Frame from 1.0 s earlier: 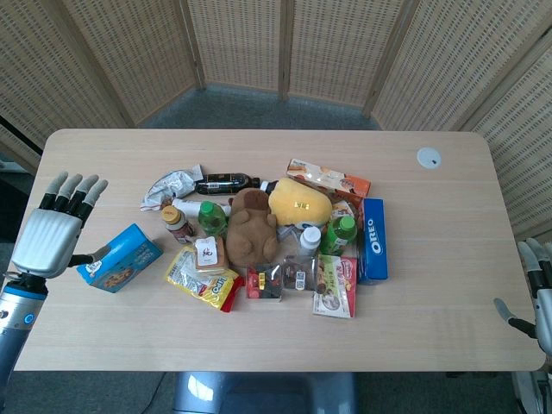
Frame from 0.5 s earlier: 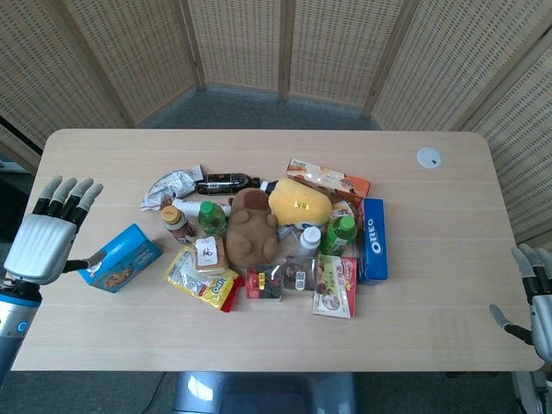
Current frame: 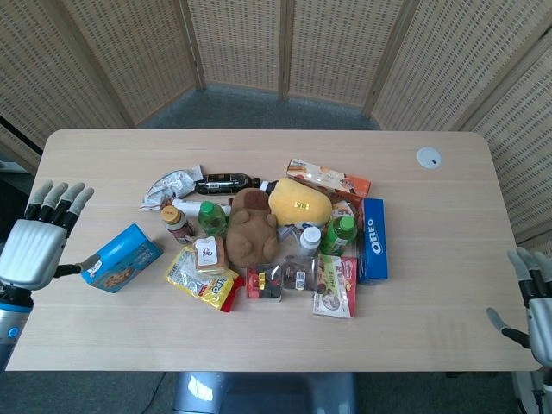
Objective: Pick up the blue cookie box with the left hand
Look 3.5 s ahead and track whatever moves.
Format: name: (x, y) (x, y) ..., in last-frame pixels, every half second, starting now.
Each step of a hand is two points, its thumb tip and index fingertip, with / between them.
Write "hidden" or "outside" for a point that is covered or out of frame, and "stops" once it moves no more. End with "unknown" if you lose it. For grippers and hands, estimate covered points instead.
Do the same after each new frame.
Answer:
blue cookie box: (120, 259) (120, 259) (120, 259) (120, 259) (120, 259) (127, 256) (123, 237) (117, 224)
left robot hand: (98, 256)/(92, 190) (101, 258)/(95, 191) (101, 259)/(96, 194) (99, 273)/(97, 210) (104, 283)/(101, 226) (121, 274)/(121, 229) (123, 253)/(116, 213) (118, 241)/(109, 198)
right robot hand: (488, 310)/(510, 252) (492, 312)/(514, 253) (490, 311)/(511, 253) (488, 312)/(508, 254) (483, 312)/(502, 255) (482, 314)/(501, 257) (478, 312)/(496, 255) (475, 309)/(492, 252)

